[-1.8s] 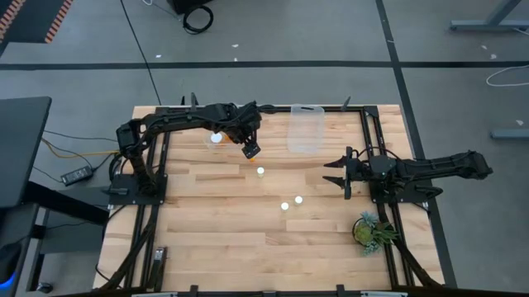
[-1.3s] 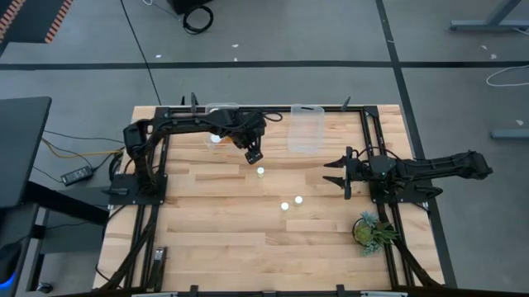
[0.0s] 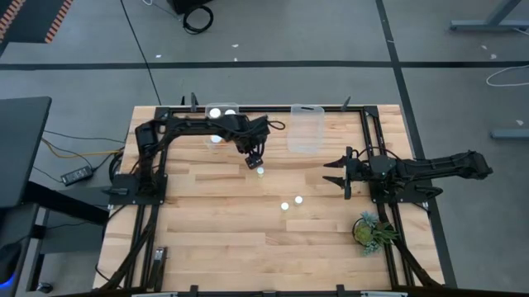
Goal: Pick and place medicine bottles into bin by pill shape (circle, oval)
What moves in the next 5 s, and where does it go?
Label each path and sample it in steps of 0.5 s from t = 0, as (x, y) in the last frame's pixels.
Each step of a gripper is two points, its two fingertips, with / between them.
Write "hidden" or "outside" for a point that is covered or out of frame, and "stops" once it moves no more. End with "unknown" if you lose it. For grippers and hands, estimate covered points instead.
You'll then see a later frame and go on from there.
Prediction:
robot's left gripper: (250, 148)/(256, 159) (250, 151)/(255, 160) (251, 152)/(255, 159) (251, 153)/(254, 158) (252, 153)/(254, 158) (252, 153)/(254, 158) (252, 153)/(254, 158) (253, 153)/(254, 158) (256, 151)/(258, 156) (270, 143)/(272, 147) (280, 138)/(282, 142)

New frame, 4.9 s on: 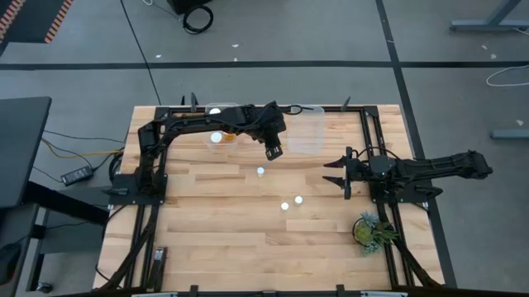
small orange pill bottle with white cap: hidden (288, 136) (296, 129) (303, 123) (309, 116) (312, 109) (316, 118) (309, 124) (305, 127) hidden hidden
robot's left gripper: (278, 139)/(280, 143) (286, 133)/(288, 138) (294, 127)/(296, 132) (301, 119)/(303, 124) (307, 111)/(309, 116) (310, 106)/(312, 111) (314, 117)/(316, 122) (308, 120)/(310, 124) (302, 131)/(304, 135) (297, 134)/(299, 139) (296, 131)/(297, 136)

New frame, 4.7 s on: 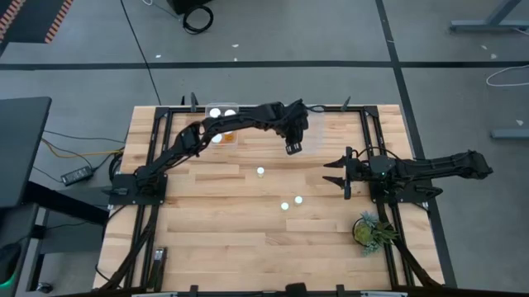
robot's left gripper: (297, 133)/(298, 138) (298, 130)/(299, 135) (299, 126)/(299, 131) (297, 125)/(296, 130) (296, 127)/(295, 132) (294, 130)/(293, 135) (295, 131)/(294, 136) (295, 130)/(293, 137) (296, 128)/(293, 138) (296, 124)/(294, 134) (294, 117)/(292, 128)

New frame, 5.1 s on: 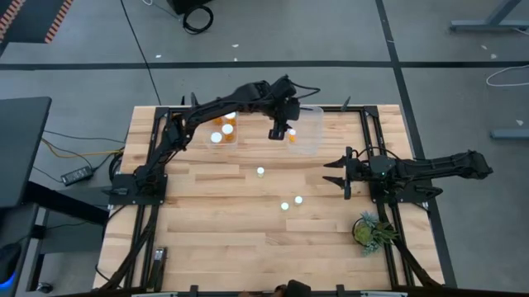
robot's left gripper: (293, 117)/(291, 127) (289, 117)/(288, 127) (275, 113)/(274, 122) (261, 110)/(261, 119) (265, 139)/(263, 149) (264, 160)/(261, 170) (253, 170)/(250, 180) (238, 174)/(236, 183) (223, 175)/(222, 184) (212, 176)/(211, 185) (208, 176)/(207, 185)
robot's right gripper: (322, 177)/(323, 166) (322, 177)/(323, 166) (322, 177)/(323, 166) (322, 177)/(323, 166) (322, 177)/(323, 166) (322, 177)/(323, 166) (322, 177)/(323, 166) (322, 172)/(323, 161) (323, 168)/(323, 158) (312, 171)/(313, 162) (292, 187)/(294, 177)

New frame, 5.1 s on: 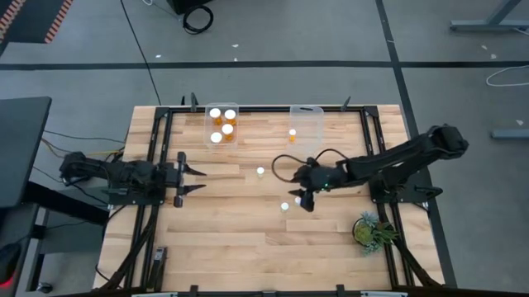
robot's right gripper: (289, 192)/(291, 182) (288, 200)/(293, 189) (290, 203)/(296, 190) (291, 204)/(298, 192) (294, 207)/(301, 196) (297, 206)/(300, 199) (297, 205)/(300, 199) (296, 196)/(299, 190) (298, 188)/(302, 182) (297, 171)/(301, 165) (298, 156)/(302, 150)

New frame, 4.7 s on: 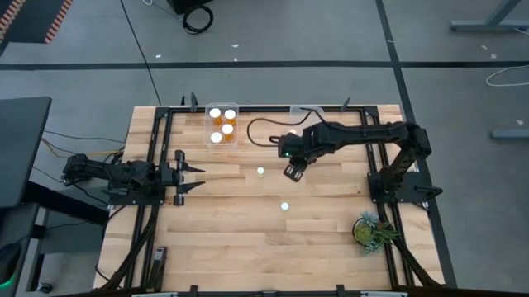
robot's right gripper: (296, 163)/(300, 157) (300, 151)/(305, 146) (304, 138)/(309, 133) (309, 125)/(315, 120) (309, 115)/(314, 111) (311, 113)/(316, 110) (311, 114)/(316, 110) (309, 114)/(314, 110) (306, 117)/(311, 114) (301, 122)/(305, 119) (299, 123)/(304, 120)

